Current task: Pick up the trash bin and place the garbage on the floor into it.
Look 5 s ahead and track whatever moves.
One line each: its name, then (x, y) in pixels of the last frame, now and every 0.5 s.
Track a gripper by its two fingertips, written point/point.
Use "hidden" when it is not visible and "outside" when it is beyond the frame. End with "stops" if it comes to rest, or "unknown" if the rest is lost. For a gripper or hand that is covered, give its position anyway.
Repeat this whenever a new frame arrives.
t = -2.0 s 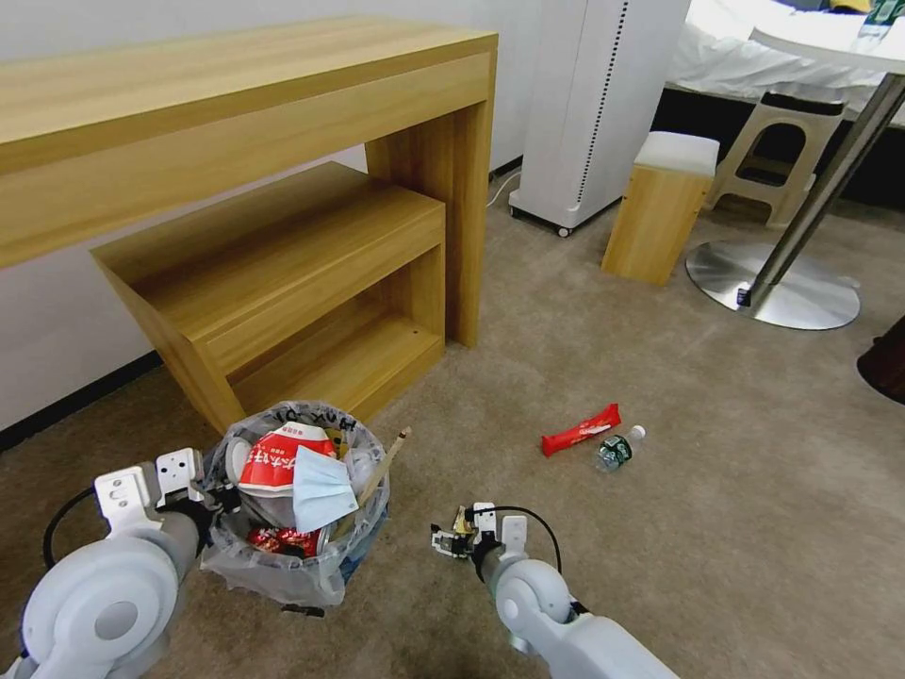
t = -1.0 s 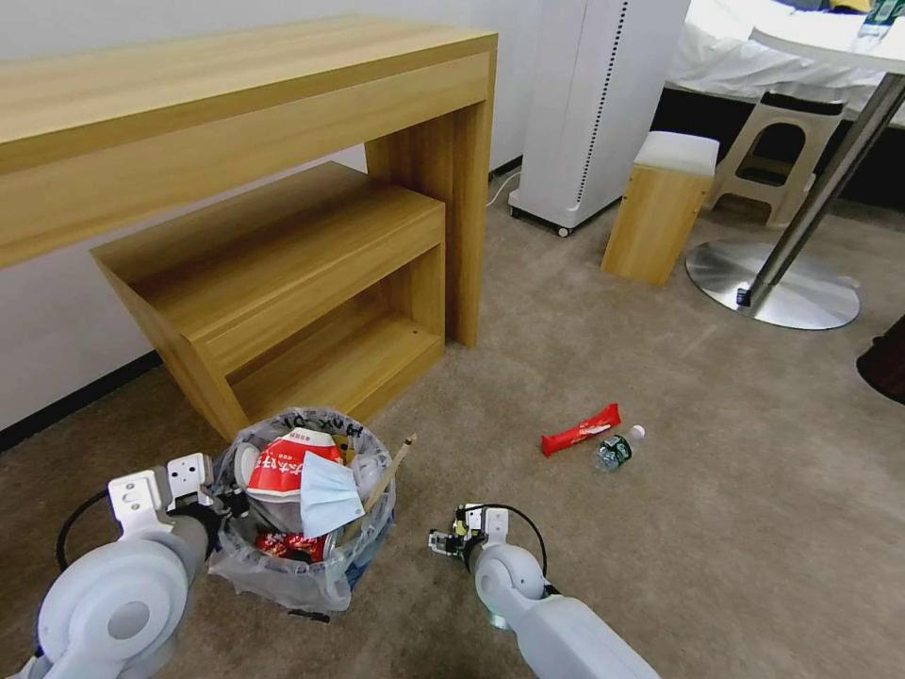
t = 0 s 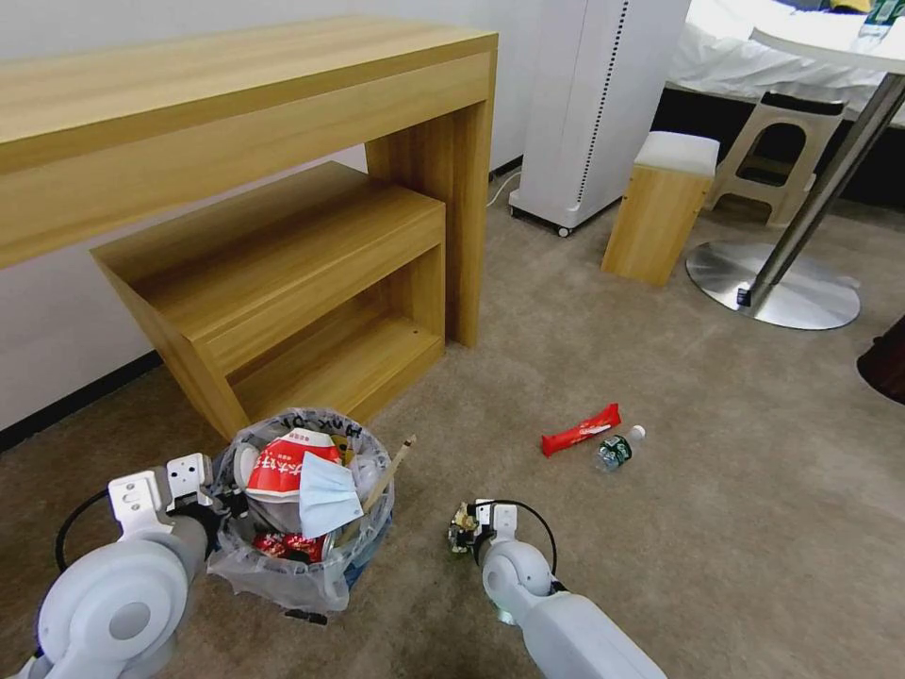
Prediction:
trash bin with plastic liner: (303, 511) (303, 511) (306, 510) (320, 515) (331, 523) (337, 525) (337, 526) (337, 526) (334, 525) stops
yellow foil wrapper: (464, 528) (470, 521) (471, 476) (454, 391) (382, 353) (298, 399) (288, 432) (285, 462) (292, 484) (290, 485) (308, 476)
robot's left gripper: (238, 486)/(238, 486) (238, 486)/(239, 486) (242, 485)/(242, 485) (258, 490)/(258, 489) (267, 497)/(268, 497) (276, 496)/(276, 496) (276, 501)/(276, 501) (275, 503)/(275, 503) (271, 500)/(271, 500) stops
robot's right gripper: (481, 526)/(452, 525) (477, 520)/(474, 519) (475, 474)/(475, 474) (471, 383)/(470, 383) (405, 339)/(405, 339) (291, 407)/(291, 408) (294, 439)/(294, 439) (297, 457)/(297, 458) (292, 491)/(292, 492) (298, 479)/(299, 507) (317, 454)/(323, 522)

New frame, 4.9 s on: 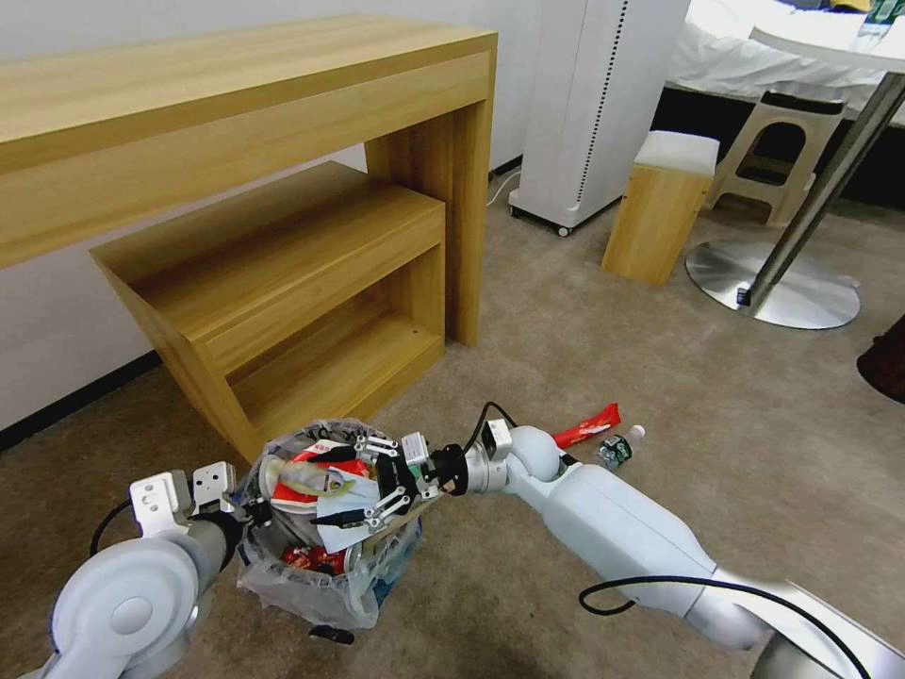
yellow foil wrapper: (305, 478) (318, 468) (315, 468) (317, 466) stops
plastic bottle with green label: (618, 450) (618, 450) (618, 450) (618, 450) (618, 450) (600, 450) (578, 451) (561, 457) (568, 484) (580, 536) (585, 559)
red snack wrapper: (581, 430) (581, 430) (581, 430) (581, 430) (581, 430) (564, 430) (543, 431) (527, 437) (531, 463) (540, 509) (543, 530)
robot's right gripper: (315, 462)/(321, 523) (351, 380)/(346, 449) (568, 293)/(519, 301) (678, 327)/(620, 326) (719, 350)/(654, 345) (712, 359)/(648, 352) (704, 356)/(642, 349) (698, 357)/(637, 349) (693, 357)/(632, 352) (691, 359)/(630, 353) (688, 388)/(627, 379)

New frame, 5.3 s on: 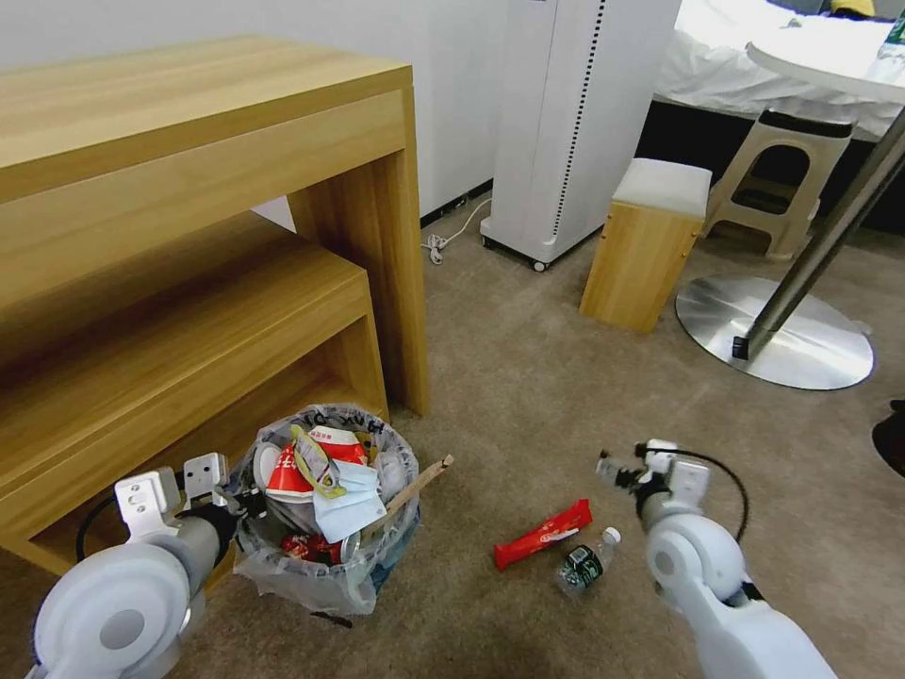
plastic bottle with green label: (585, 563) (585, 563) (589, 563) (603, 564) (617, 574) (635, 601) (628, 608) (621, 614) (619, 616) (619, 615) (611, 615)
robot's right gripper: (661, 465)/(604, 451) (617, 520)/(565, 504) (603, 550)/(554, 532) (614, 558)/(564, 540) (628, 550)/(576, 532) (694, 569)/(636, 566) (669, 575)/(615, 578) (659, 557)/(604, 563) (643, 572)/(593, 594) (644, 598)/(599, 627) (633, 612)/(600, 634)

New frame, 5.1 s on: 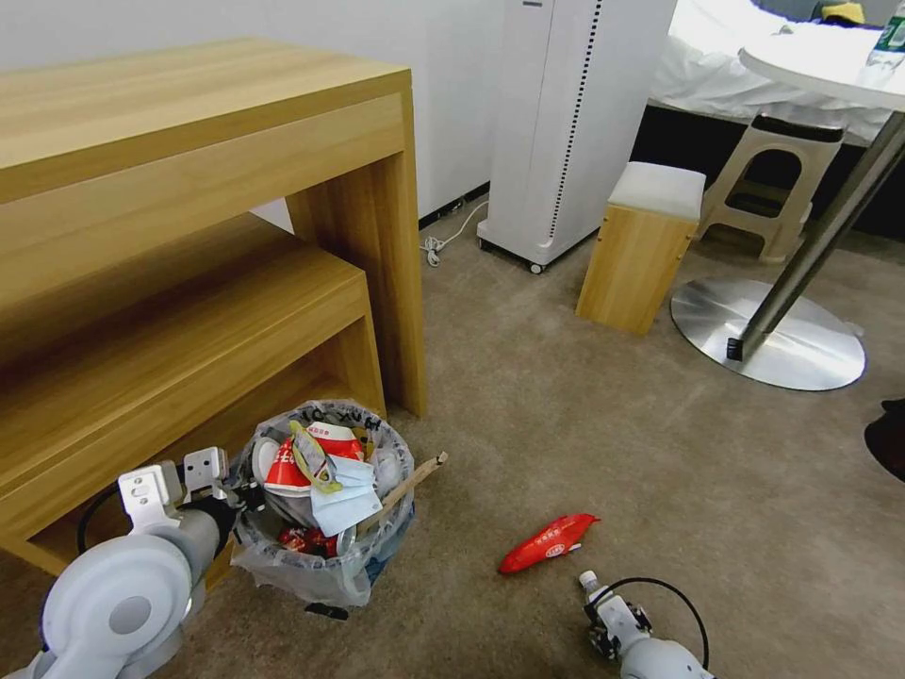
plastic bottle with green label: (609, 615) (607, 618) (608, 540) (546, 447) (467, 412) (399, 412) (390, 430) (382, 430) (376, 453) stops
robot's right gripper: (630, 614)/(601, 633) (620, 625)/(609, 632) (615, 533)/(607, 537) (559, 421)/(551, 424) (426, 402)/(421, 409) (380, 401)/(375, 413) (386, 391)/(367, 431) (386, 373)/(361, 422) (383, 365)/(358, 414) (479, 317)/(436, 345) (511, 424)/(485, 471)

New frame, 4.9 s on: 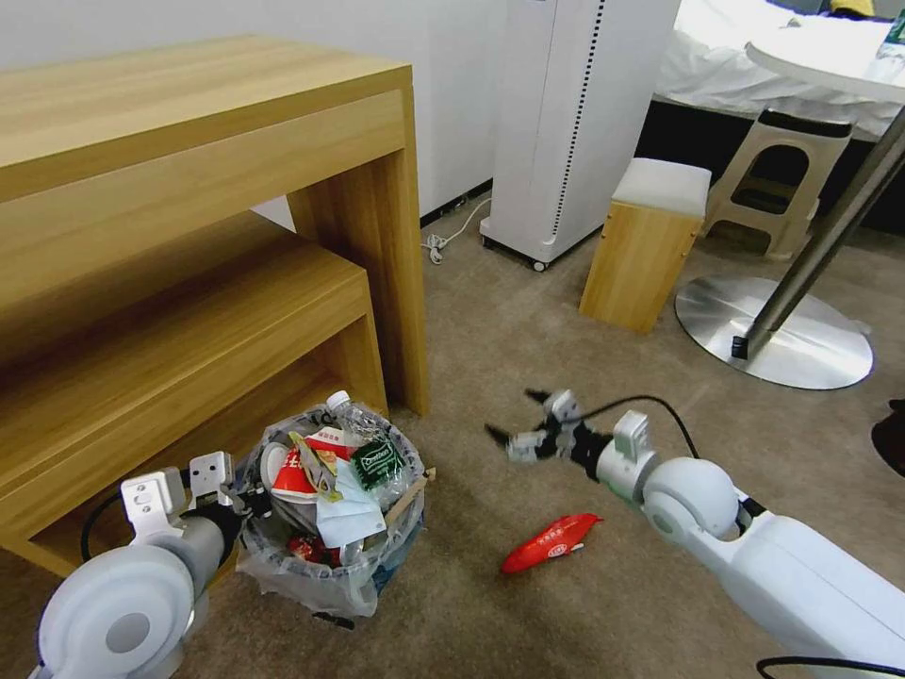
robot's right gripper: (525, 399)/(487, 435) (529, 502)/(540, 562) (553, 504)/(561, 558) (553, 507)/(565, 559) (555, 519)/(566, 570) (558, 522)/(561, 572) (561, 526)/(564, 575) (566, 539)/(567, 566) (569, 542)/(570, 556) (563, 528)/(565, 554) (560, 506)/(565, 555)

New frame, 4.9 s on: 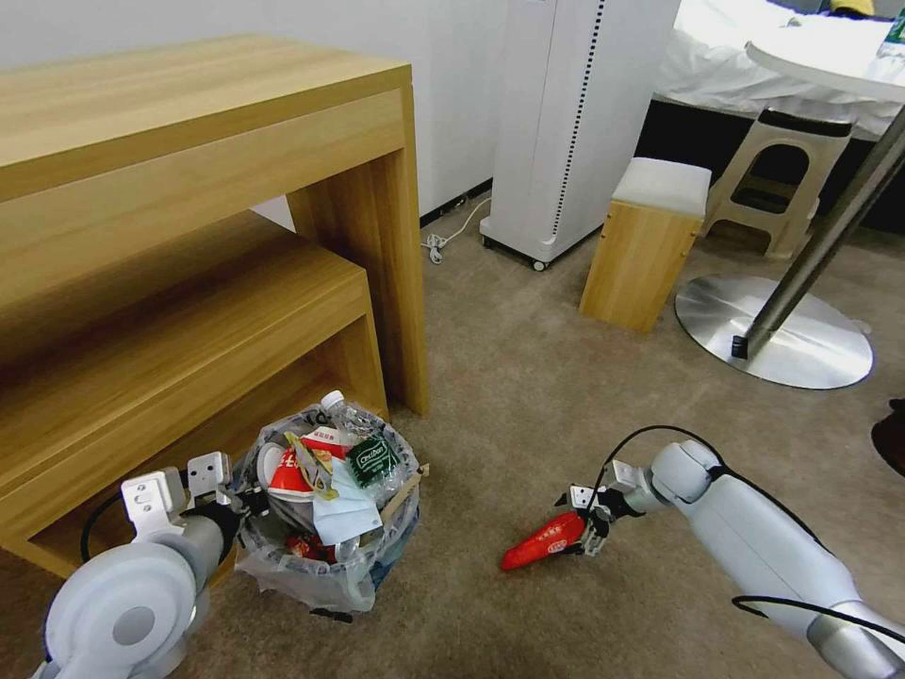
red snack wrapper: (547, 540) (547, 540) (547, 541) (547, 545) (547, 529) (547, 498) (486, 445) (426, 392) (339, 371) (301, 422) (311, 470)
robot's right gripper: (560, 505)/(564, 553) (554, 518)/(564, 567) (534, 514)/(546, 562) (532, 539)/(541, 570) (551, 543)/(553, 548) (529, 500)/(529, 505) (468, 423)/(467, 425) (402, 375)/(402, 376) (286, 336)/(286, 337) (265, 388)/(265, 390) (283, 451)/(283, 452)

